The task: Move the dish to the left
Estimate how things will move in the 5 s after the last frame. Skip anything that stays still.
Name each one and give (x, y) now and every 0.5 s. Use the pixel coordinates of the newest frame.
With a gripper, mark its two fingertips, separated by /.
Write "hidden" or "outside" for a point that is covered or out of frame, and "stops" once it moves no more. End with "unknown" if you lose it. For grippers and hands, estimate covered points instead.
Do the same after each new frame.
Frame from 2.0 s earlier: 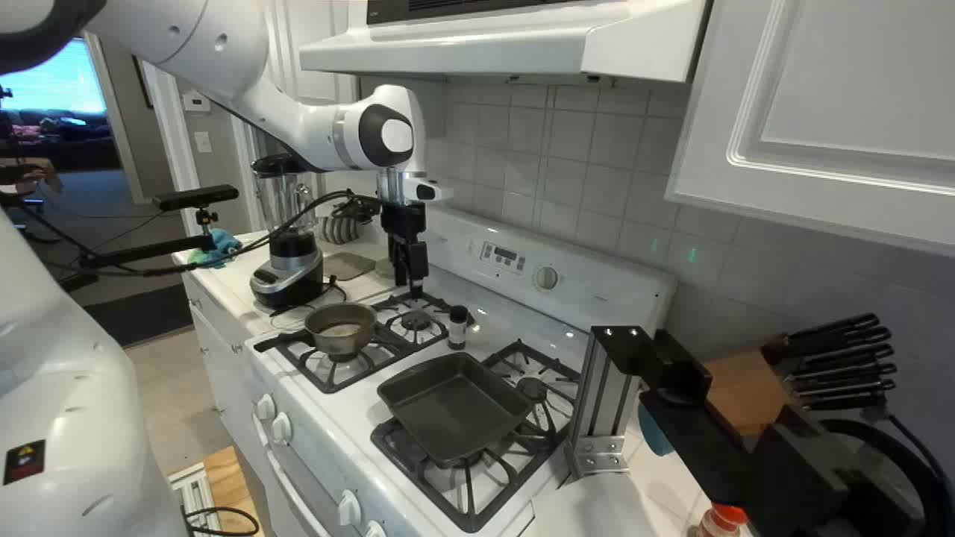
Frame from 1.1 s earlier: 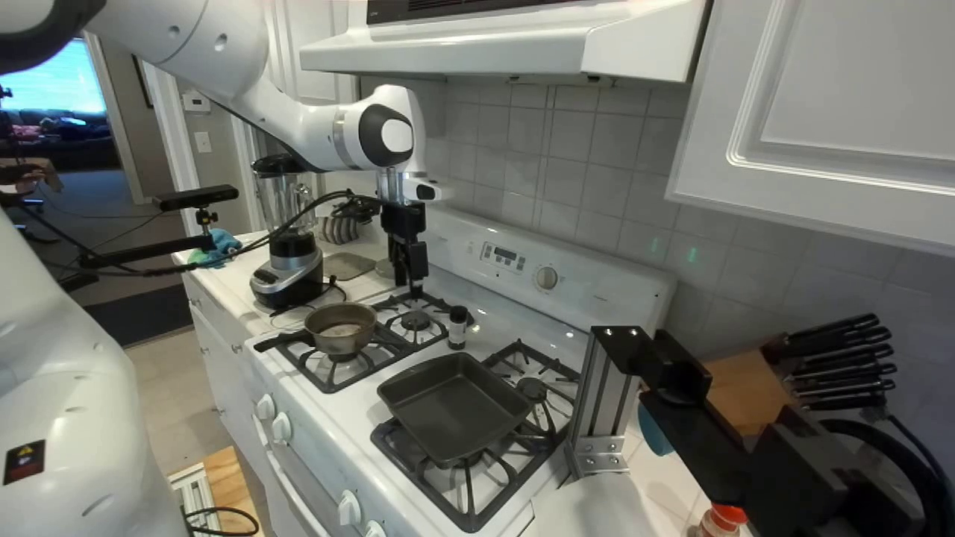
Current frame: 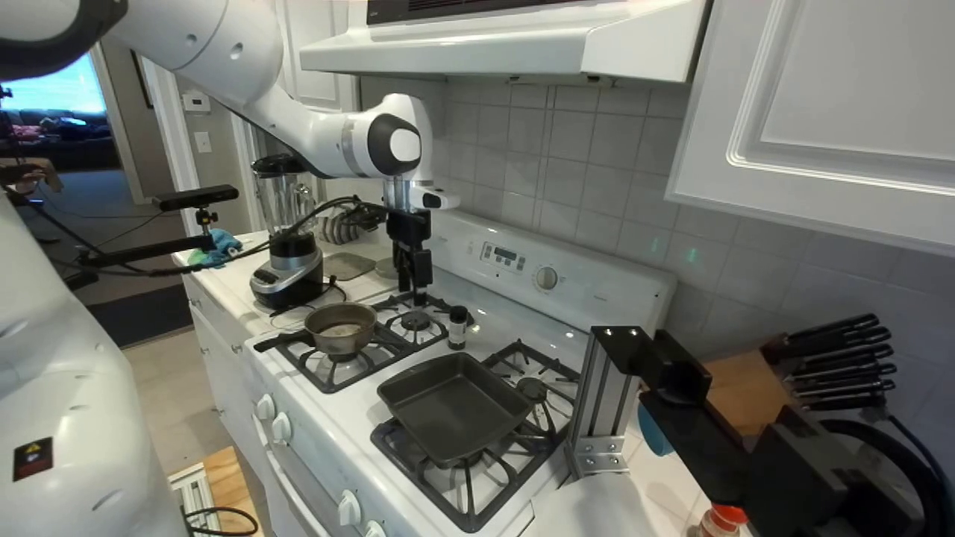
gripper: (420, 304)/(407, 291) (447, 325)/(426, 309) (486, 354)/(452, 330) (501, 396)/(462, 365) (490, 412)/(454, 377) (495, 429)/(460, 391) (497, 450)/(463, 409) (497, 455)/(464, 413) (495, 460)/(467, 422) (492, 457)/(467, 423) (494, 466)/(470, 432)

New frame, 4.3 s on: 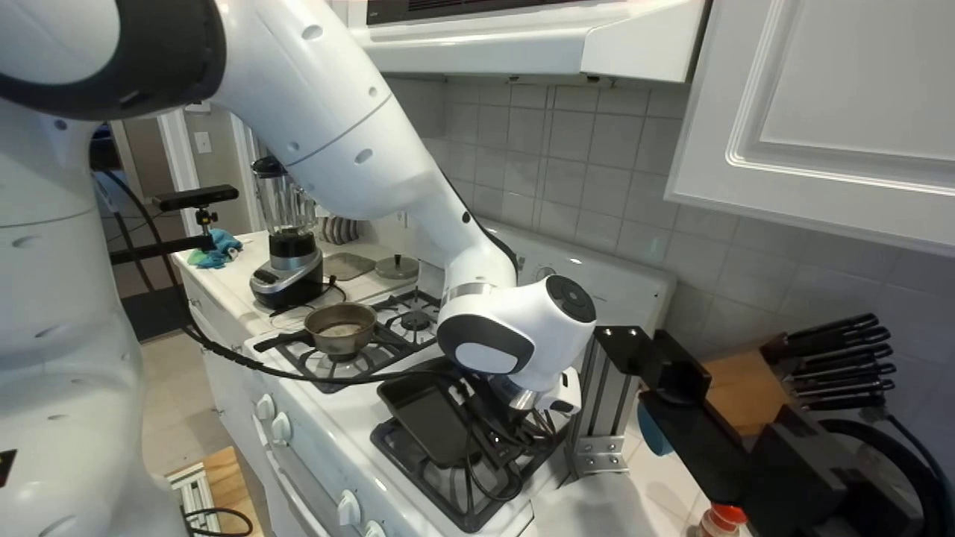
gripper: (491, 457)/(466, 423) (493, 462)/(469, 428) (493, 467)/(472, 436) (491, 464)/(474, 439) (490, 461)/(473, 438) (487, 457)/(473, 438) (485, 455)/(474, 439) stops

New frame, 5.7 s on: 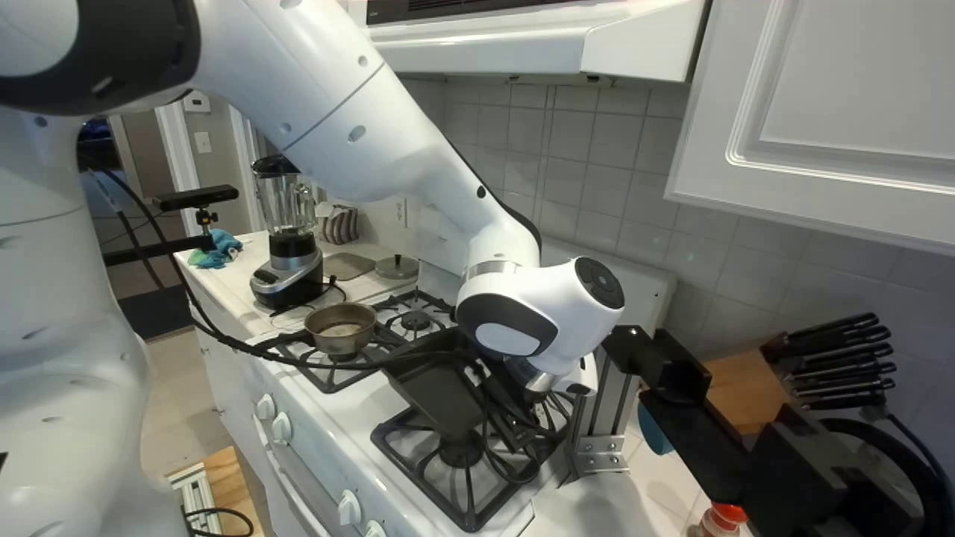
dark square baking dish: (457, 379) (461, 368) (466, 358) (481, 355) (495, 352) (507, 354) (521, 360) (530, 366) stops
gripper: (486, 421)/(484, 417) (490, 410)/(488, 406) (485, 405)/(483, 400) (492, 399)/(492, 394) (489, 393)/(489, 388) (496, 395)/(497, 391) stops

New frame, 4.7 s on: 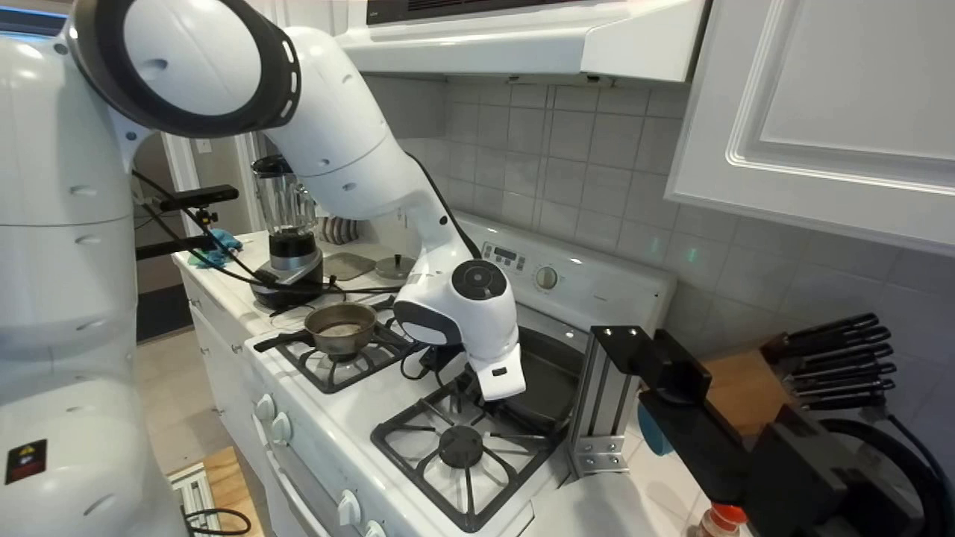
gripper: (501, 401)/(503, 398) (496, 397)/(498, 394) (493, 395)/(495, 392) (493, 393)/(495, 390) (497, 393)/(499, 390) (499, 392)/(502, 388) (495, 401)/(508, 385) (486, 404)/(510, 373) (486, 387)/(509, 353) (463, 415)/(478, 374) (454, 423)/(455, 376)

